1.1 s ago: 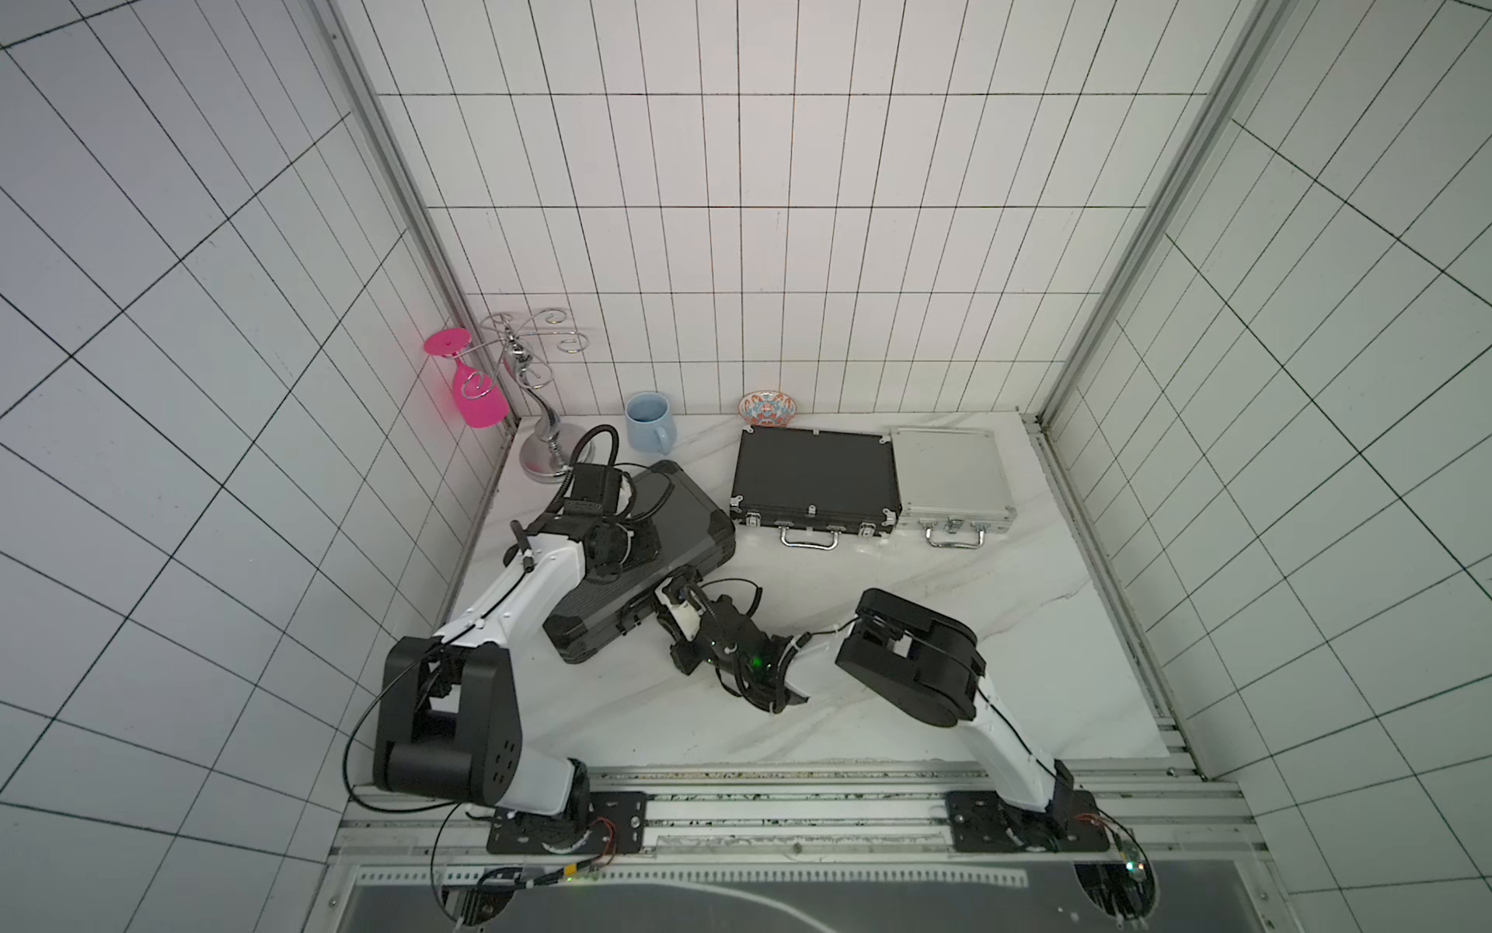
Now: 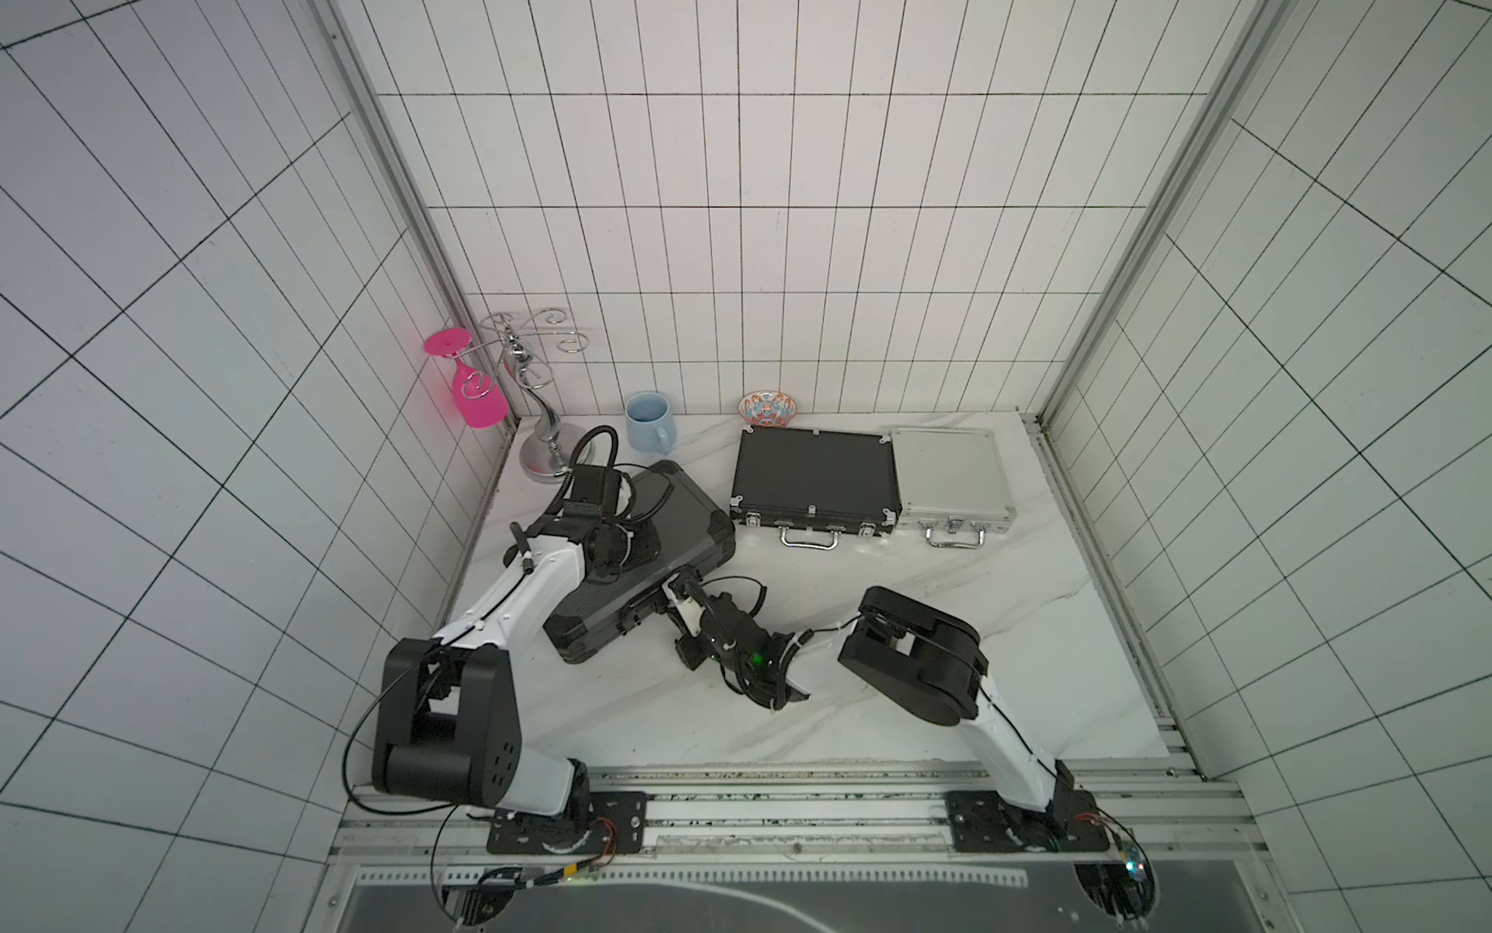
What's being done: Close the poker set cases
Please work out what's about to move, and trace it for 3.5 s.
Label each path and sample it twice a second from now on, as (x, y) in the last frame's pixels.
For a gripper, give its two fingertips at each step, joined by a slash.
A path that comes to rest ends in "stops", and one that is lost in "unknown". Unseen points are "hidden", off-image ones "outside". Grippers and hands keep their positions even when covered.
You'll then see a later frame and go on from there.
robot's left gripper: (646, 558)/(658, 553) (645, 554)/(656, 550) (642, 551)/(653, 547) (643, 549)/(655, 545) (634, 566)/(690, 556) (568, 566)/(627, 558) (556, 535)/(612, 524) (572, 523)/(627, 517)
robot's right gripper: (672, 609)/(673, 608) (666, 607)/(667, 606) (681, 601)/(682, 600) (743, 597)/(745, 595) (783, 585)/(834, 557) (926, 521)/(990, 528) (1002, 542)/(1063, 563) (980, 530)/(1039, 544)

